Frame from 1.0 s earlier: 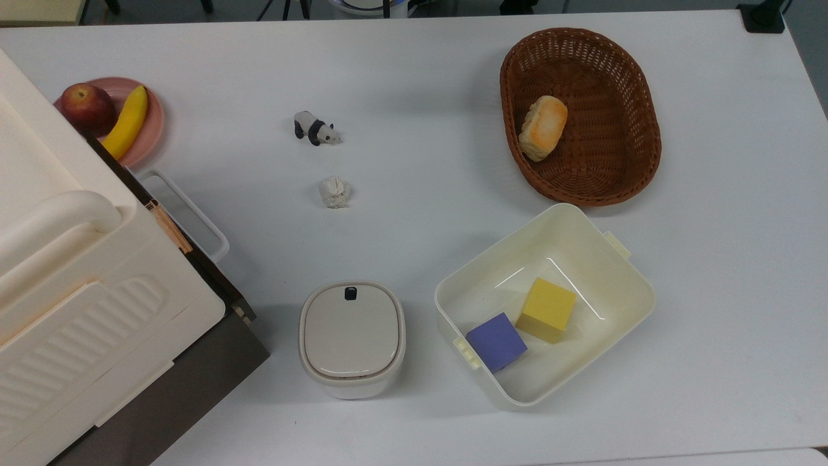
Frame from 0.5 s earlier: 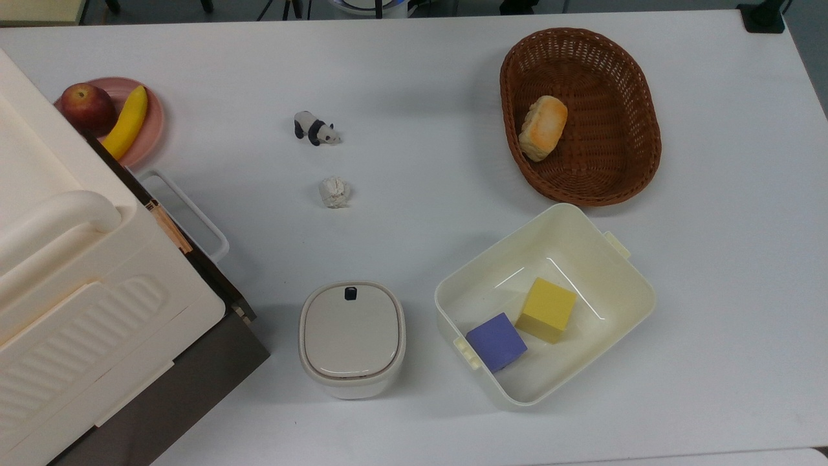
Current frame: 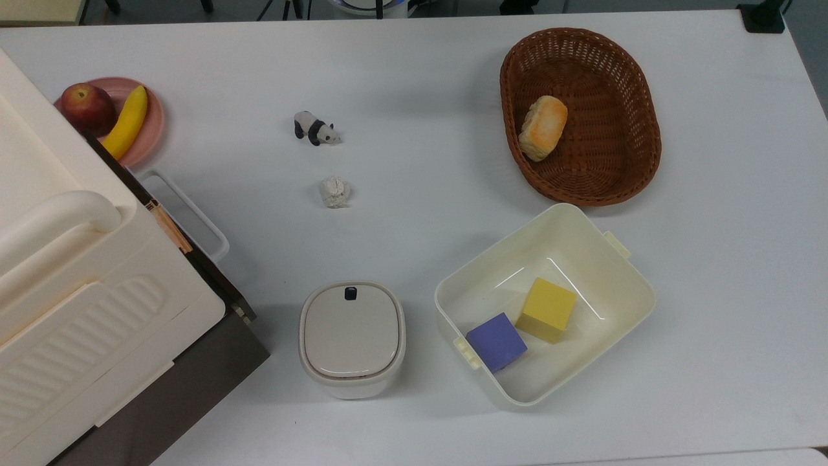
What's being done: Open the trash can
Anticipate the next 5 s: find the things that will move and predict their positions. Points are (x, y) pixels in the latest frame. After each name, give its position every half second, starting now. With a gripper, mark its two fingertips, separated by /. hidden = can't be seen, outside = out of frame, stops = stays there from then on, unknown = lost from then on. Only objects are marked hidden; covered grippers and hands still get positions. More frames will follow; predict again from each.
gripper: (305, 18)/(377, 19) (330, 27)/(387, 26) (363, 50)/(364, 50) (369, 87)/(369, 87) (366, 168)/(367, 168) (372, 215)/(373, 215) (375, 249)/(375, 249) (378, 271)/(379, 271) (366, 279)/(367, 279) (363, 283)/(364, 283) (353, 287)/(353, 287)

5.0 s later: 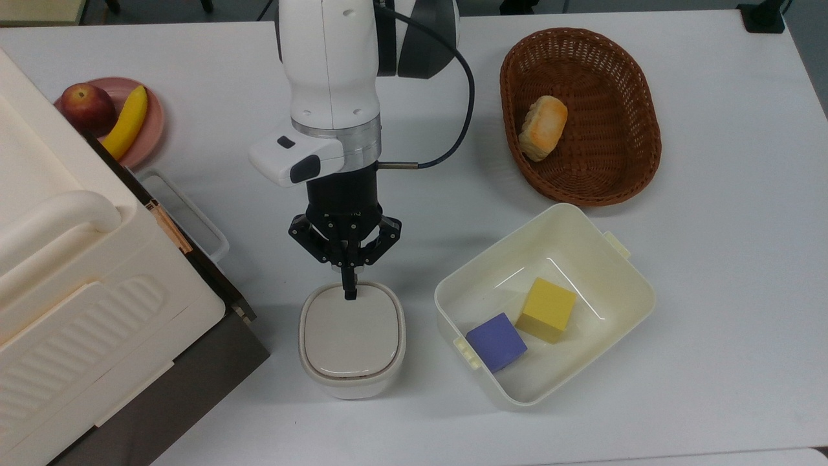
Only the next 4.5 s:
gripper: (351, 287)/(352, 287) (345, 291)/(346, 291) (348, 297)/(348, 297) (349, 299)/(350, 299) (350, 300)/(351, 300) (348, 300)/(348, 300) (332, 201)/(340, 201) (321, 92)/(388, 100) (304, 37)/(376, 47) (303, 35)/(375, 40)

